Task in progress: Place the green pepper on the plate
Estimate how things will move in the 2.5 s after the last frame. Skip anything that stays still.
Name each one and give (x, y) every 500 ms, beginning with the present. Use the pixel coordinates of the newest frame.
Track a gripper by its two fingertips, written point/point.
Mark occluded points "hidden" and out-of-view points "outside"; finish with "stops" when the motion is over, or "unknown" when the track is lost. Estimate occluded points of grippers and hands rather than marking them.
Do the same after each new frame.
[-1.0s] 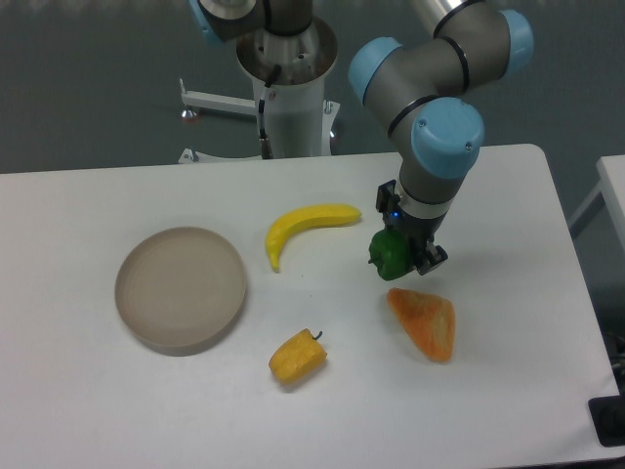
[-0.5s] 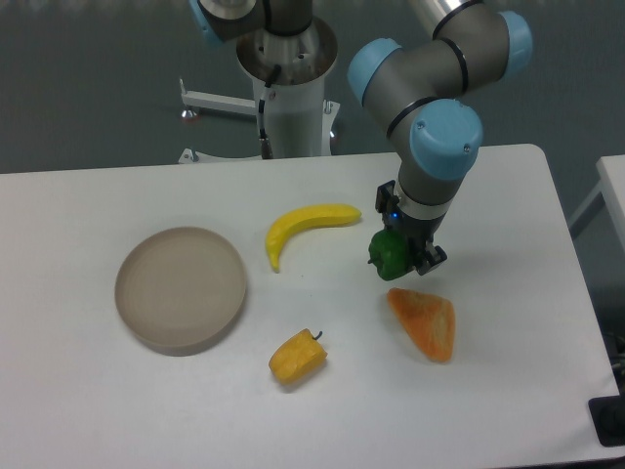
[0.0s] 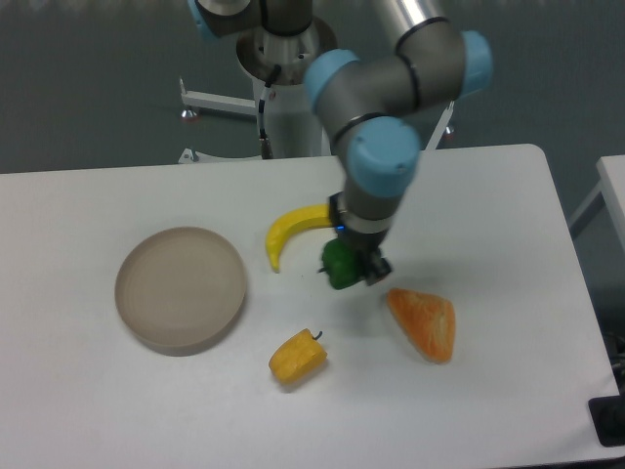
green pepper: (347, 263) (235, 277) (192, 278) (180, 280) stops
gripper: (346, 270)/(336, 255) (244, 281)/(235, 266) (190, 286)/(178, 263) (187, 292)/(165, 249) (309, 288)/(278, 248) (377, 263)/(351, 221)

